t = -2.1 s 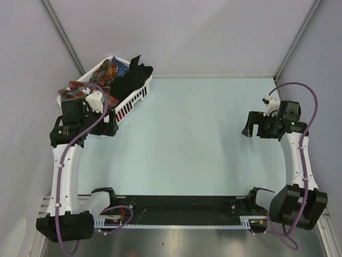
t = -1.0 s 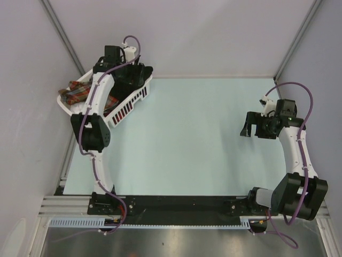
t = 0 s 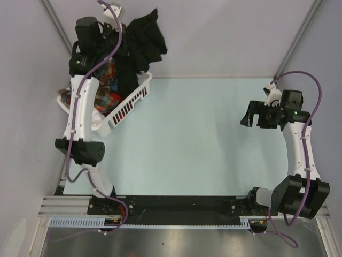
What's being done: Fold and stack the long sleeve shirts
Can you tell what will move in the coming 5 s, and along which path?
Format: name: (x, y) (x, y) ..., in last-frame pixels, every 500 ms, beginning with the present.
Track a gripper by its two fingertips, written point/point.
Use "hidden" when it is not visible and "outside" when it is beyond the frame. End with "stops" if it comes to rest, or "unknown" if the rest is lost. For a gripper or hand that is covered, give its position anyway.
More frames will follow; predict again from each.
black long sleeve shirt: (137, 49) (206, 71) (206, 118) (206, 132) (206, 132) (206, 132) (207, 132) (211, 125) (224, 111) (222, 108) (210, 110)
robot's left gripper: (137, 40)/(137, 40) (170, 61)/(181, 77) (144, 126)/(153, 136) (126, 122)/(138, 127) (119, 127)/(131, 131) (142, 128)/(152, 137) (150, 139)/(161, 146) (166, 131)/(170, 133) (165, 98)/(172, 105) (169, 100)/(177, 110) (181, 93)/(181, 93)
robot's right gripper: (241, 123)/(258, 124) (245, 118)/(261, 119) (239, 130)/(255, 126) (184, 141)/(194, 127) (180, 125)/(180, 125) (191, 120)/(202, 108) (203, 135)/(203, 135) (216, 103)/(216, 103) (235, 78)/(235, 78) (225, 70)/(225, 70) (235, 65)/(235, 65)

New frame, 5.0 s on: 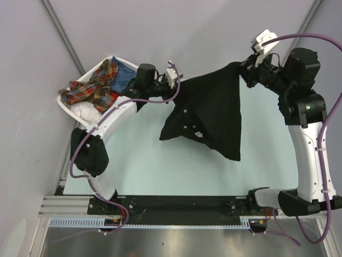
black long sleeve shirt: (209, 110) (228, 74) (201, 106) (200, 106) (200, 105) (196, 107) (192, 111) (205, 114) (212, 128) (210, 117) (204, 101)
robot's left gripper: (181, 93)/(181, 93) (164, 77)/(164, 77) (142, 117)/(142, 117) (140, 111)/(140, 111) (145, 91)/(145, 91) (144, 85)/(144, 85) (131, 74)/(131, 74) (184, 53)/(184, 54) (191, 94)/(200, 106) (190, 115)/(191, 116) (153, 91)/(153, 91)
robot's right gripper: (235, 65)/(235, 65) (237, 28)/(241, 25) (234, 119)/(245, 110) (207, 114)/(216, 103) (179, 117)/(187, 104) (175, 115)/(175, 115) (202, 101)/(202, 101) (227, 111)/(227, 111) (257, 125)/(257, 125) (259, 123)/(259, 123) (280, 84)/(280, 84)

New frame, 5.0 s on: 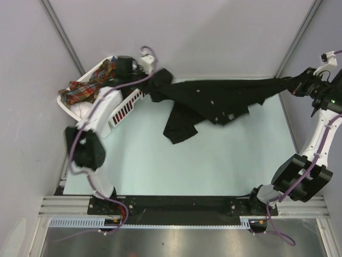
black long sleeve shirt: (207, 101) (197, 113) (190, 128) (186, 135) (184, 140) (179, 149) (179, 149) (179, 149) (180, 141) (205, 113) (209, 114)
robot's left gripper: (160, 88)/(160, 88) (141, 147)/(145, 159) (153, 109)/(159, 120) (173, 112)/(175, 116) (160, 123)/(160, 123) (144, 163)/(144, 174) (163, 121)/(162, 134) (164, 139)/(162, 143) (153, 126)/(153, 126) (160, 98)/(160, 98) (144, 95)/(144, 95)
robot's right gripper: (281, 82)/(281, 82) (247, 136)/(247, 136) (249, 139)/(249, 139) (247, 139)/(247, 139) (248, 138)/(248, 138) (246, 142)/(246, 142) (245, 144)/(245, 144) (245, 144)/(245, 144) (252, 116)/(252, 116) (287, 74)/(287, 74) (298, 78)/(298, 78)

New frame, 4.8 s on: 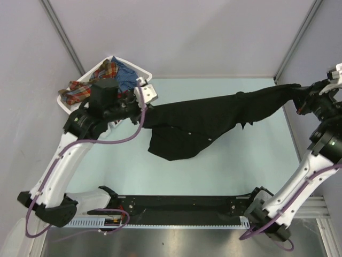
black long sleeve shirt: (209, 118) (209, 110) (218, 50) (210, 86) (206, 121) (206, 127) (206, 127) (204, 128) (202, 131) (202, 135) (202, 138)
robot's left gripper: (153, 107)/(153, 107) (154, 83)/(154, 83) (161, 17)/(161, 17) (161, 90)/(161, 90) (158, 151)/(158, 151) (150, 153)/(151, 165) (146, 136)/(151, 148) (142, 131)/(148, 142) (143, 129)/(149, 139) (141, 130)/(148, 138) (140, 134)/(148, 141)
robot's right gripper: (292, 87)/(292, 87) (288, 62)/(288, 62) outside (287, 74)/(287, 74) (259, 152)/(260, 150) (269, 139)/(283, 130) (262, 115)/(275, 117) (246, 112)/(246, 112) (188, 147)/(191, 138) (239, 104)/(248, 103) (234, 106)/(243, 104)

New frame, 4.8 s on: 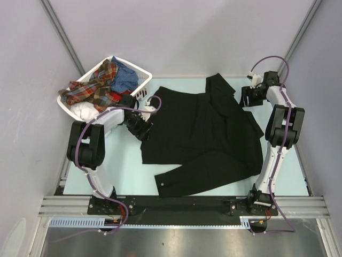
robot's left gripper: (139, 133)/(148, 141) (143, 137)/(148, 142) (139, 152)/(139, 152) (133, 149)/(139, 158) (149, 95)/(156, 108) (154, 91)/(158, 101) (152, 93)/(154, 104) (155, 95)/(156, 104) (156, 101)/(156, 101) (156, 93)/(156, 95) (155, 95)/(154, 100)
robot's right gripper: (239, 107)/(248, 106) (240, 109)/(240, 108) (256, 120)/(256, 120) (259, 125)/(269, 122) (231, 88)/(242, 85) (228, 93)/(239, 91) (228, 91)/(232, 90) (234, 92)/(234, 92) (234, 90)/(234, 90) (236, 83)/(236, 83) (236, 84)/(236, 84)

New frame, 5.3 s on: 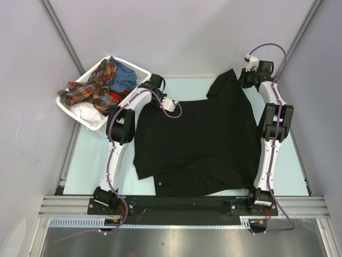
black long sleeve shirt: (199, 139) (199, 139) (200, 139) (200, 138) (200, 138) (200, 139) (200, 140) (200, 143) (199, 145) (199, 146) (199, 148)
robot's left gripper: (155, 100)/(154, 100) (155, 100)/(155, 100) (153, 93)/(152, 95) (156, 94)/(151, 102) (153, 100)/(153, 100) (151, 95)/(151, 95) (146, 103)/(146, 103) (154, 84)/(150, 97) (158, 92)/(153, 105) (159, 96)/(152, 109) (155, 95)/(149, 105)
robot's right gripper: (237, 84)/(237, 84) (237, 84)/(237, 84) (239, 81)/(239, 81) (239, 82)/(239, 82) (239, 82)/(239, 82) (240, 85)/(240, 85) (242, 88)/(242, 88) (239, 103)/(239, 103) (238, 114)/(238, 114) (237, 120)/(237, 120) (239, 124)/(239, 124)

